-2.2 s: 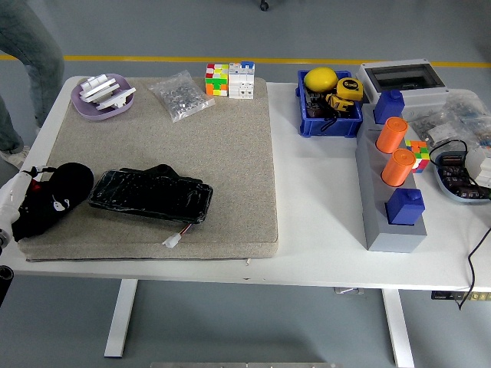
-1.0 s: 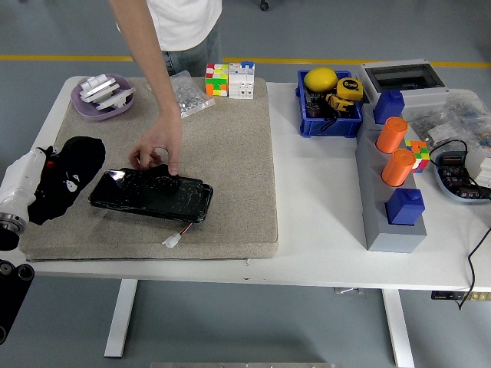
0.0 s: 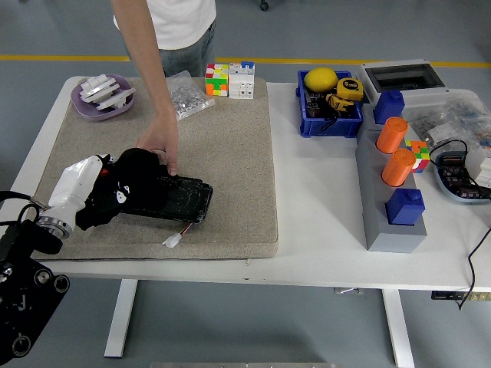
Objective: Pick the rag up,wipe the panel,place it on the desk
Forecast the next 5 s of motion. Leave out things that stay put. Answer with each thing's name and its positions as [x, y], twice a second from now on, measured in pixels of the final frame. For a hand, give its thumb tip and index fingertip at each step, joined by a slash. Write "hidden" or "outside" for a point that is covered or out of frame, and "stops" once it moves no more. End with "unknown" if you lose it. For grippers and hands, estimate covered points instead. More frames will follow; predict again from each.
black cloth rag: [124, 188] [155, 196] [179, 205] [173, 203] [142, 194] [110, 190] [83, 189] [90, 188] [134, 194] [172, 204] [190, 212]
black and white robot hand: [130, 188]/[118, 163] [164, 200]/[157, 171] [189, 211]/[186, 182] [183, 208]/[178, 179] [151, 198]/[142, 170] [119, 192]/[105, 167] [95, 190]/[78, 166] [101, 189]/[85, 165] [140, 197]/[131, 169] [182, 210]/[179, 181] [200, 220]/[200, 189]

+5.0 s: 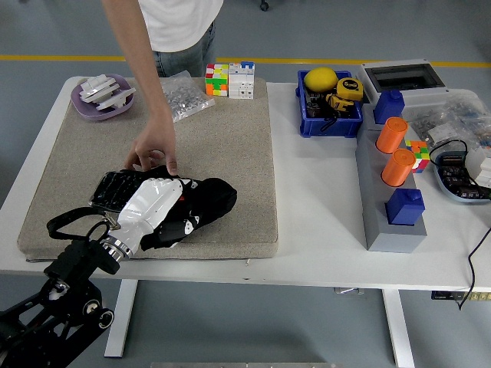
black cloth rag: [190, 212] [174, 205] [148, 195] [110, 188] [81, 190] [81, 186] [116, 189] [154, 199] [181, 210] [180, 209] [156, 198]
black and white robot hand: [200, 220]/[200, 189] [184, 212]/[180, 182] [157, 199]/[149, 170] [114, 190]/[101, 164] [91, 192]/[74, 167] [88, 187]/[71, 162] [124, 191]/[112, 164] [163, 204]/[156, 174] [191, 218]/[188, 186] [189, 216]/[186, 185] [164, 203]/[157, 173]

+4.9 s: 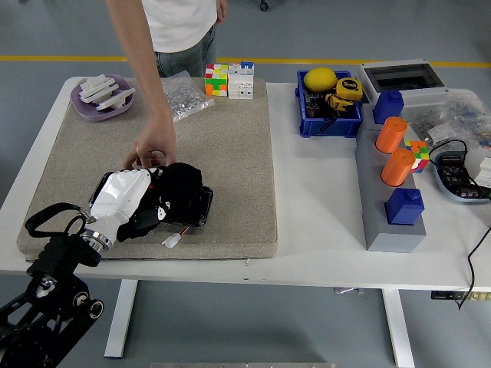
black cloth rag: [163, 200] [129, 192] [94, 189] [62, 192] [50, 193] [52, 197] [48, 198] stops
black and white robot hand: [171, 205]/[165, 176] [137, 194]/[125, 167] [104, 190]/[89, 165] [74, 192]/[57, 168] [62, 194]/[46, 169] [67, 188]/[52, 160] [67, 160]/[45, 135] [50, 130]/[48, 122] [39, 140]/[33, 126] [46, 149]/[40, 136] [48, 149]/[42, 136]
human hand on the left: [172, 174]/[147, 169] [173, 175]/[146, 170] [171, 174]/[146, 170] [173, 161]/[148, 164] [175, 123]/[152, 147] outside outside outside outside outside outside
human hand on the right: [219, 18]/[219, 23] [220, 18]/[218, 24] [219, 17]/[218, 24] [220, 17]/[220, 22] [220, 21]/[226, 25] [213, 28]/[222, 33] outside outside outside outside outside

